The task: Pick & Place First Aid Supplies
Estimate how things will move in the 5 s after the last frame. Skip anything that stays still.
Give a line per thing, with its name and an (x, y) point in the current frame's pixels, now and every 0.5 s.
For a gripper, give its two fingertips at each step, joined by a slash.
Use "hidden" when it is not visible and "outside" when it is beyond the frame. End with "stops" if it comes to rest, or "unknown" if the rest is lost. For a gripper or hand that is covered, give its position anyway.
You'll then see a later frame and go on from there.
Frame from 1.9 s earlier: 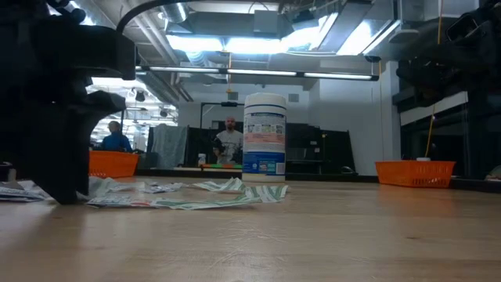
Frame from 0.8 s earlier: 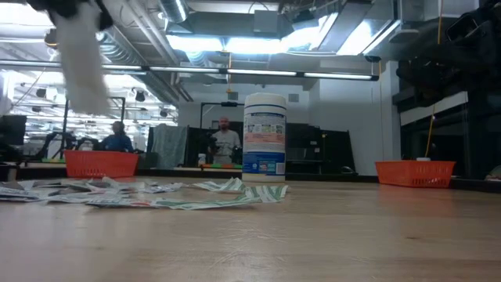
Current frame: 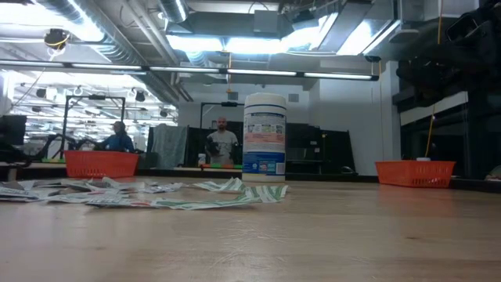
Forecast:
robot's left gripper: outside outside outside outside outside outside (67, 69)/(56, 57) (129, 86)/(124, 81) (145, 92)/(142, 90) (142, 139)/(138, 139) (150, 177)/(146, 181)

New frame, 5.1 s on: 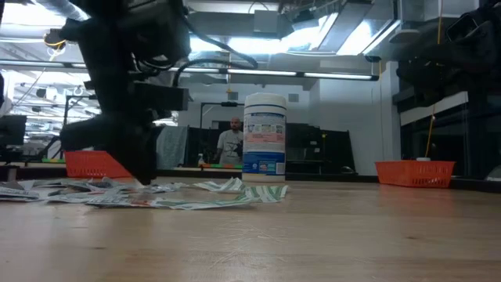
small white packet: (151, 186) (151, 186) (152, 185) (171, 154) (181, 119) (161, 116) (134, 121) (111, 126) (105, 128) hidden hidden
robot's left gripper: (153, 180)/(148, 184) (162, 187)/(157, 191) (157, 186)/(157, 186) (177, 147)/(177, 147) (189, 110)/(189, 110) (174, 116)/(174, 116) (138, 125)/(138, 125) (116, 118)/(116, 118) (109, 117)/(111, 119) (113, 121)/(119, 123) (137, 119)/(139, 120)

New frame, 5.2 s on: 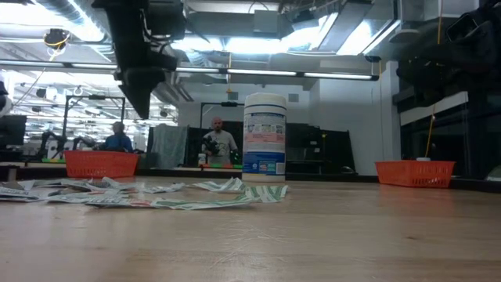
small white packet: (85, 183) (85, 183) (85, 183) (85, 183) (85, 183) (86, 180) (87, 177) (102, 157) (143, 110) (168, 88) (156, 103)
robot's left gripper: (144, 116)/(146, 118) (150, 105)/(151, 106) (115, 94)/(113, 91) (66, 135)/(60, 136) (84, 161)/(81, 163) (78, 183)/(74, 187) (79, 189)/(78, 190) (106, 157)/(106, 157) (157, 97)/(157, 97) (180, 80)/(180, 80) (164, 98)/(164, 98)

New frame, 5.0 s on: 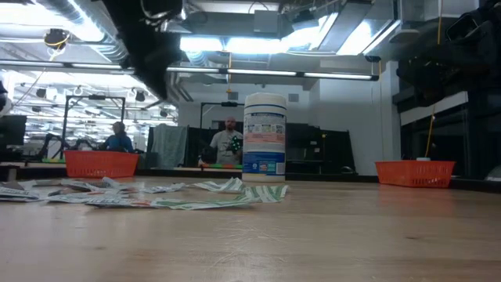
small white packet: (156, 103) (132, 110) (107, 118) hidden hidden hidden hidden hidden hidden hidden hidden
robot's left gripper: (164, 98)/(164, 98) (117, 111)/(117, 111) (111, 112)/(111, 112) (109, 111)/(116, 113) (128, 109)/(135, 112) (163, 99)/(168, 100) (184, 82)/(188, 81) (185, 67)/(186, 64) (174, 54)/(173, 48) (184, 62)/(181, 54) (209, 102)/(201, 99)

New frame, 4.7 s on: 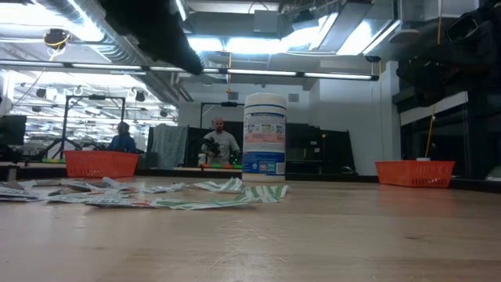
green-striped bandage wrapper: (204, 203) (204, 203) (204, 201) (201, 193) (200, 186) (197, 178) (165, 140) (90, 77) hidden hidden hidden
robot's left gripper: (199, 73)/(194, 67) (221, 124)/(212, 124) (260, 175)/(256, 181) (244, 201)/(243, 207) (237, 206)/(237, 210) (234, 209)/(234, 209) (216, 163)/(216, 163) (60, 79)/(59, 79) outside outside outside

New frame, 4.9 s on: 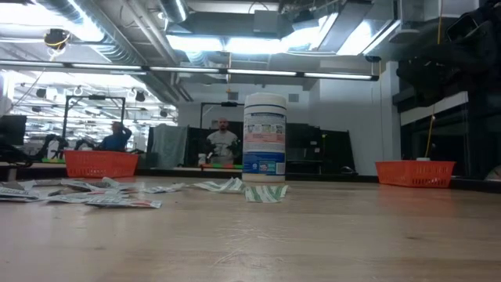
white printed wipe packet: (210, 185) (210, 185) (210, 185) (210, 185) (210, 185) (210, 185) (210, 185) (210, 185) (214, 175) (220, 161) (234, 139)
robot's left gripper: outside outside outside (16, 86)/outside (173, 119)/(173, 119) (221, 156)/(227, 158) (214, 177)/(220, 178) (207, 184)/(213, 184) (207, 184)/(207, 184) (219, 148)/(219, 148) (227, 134)/(227, 134)

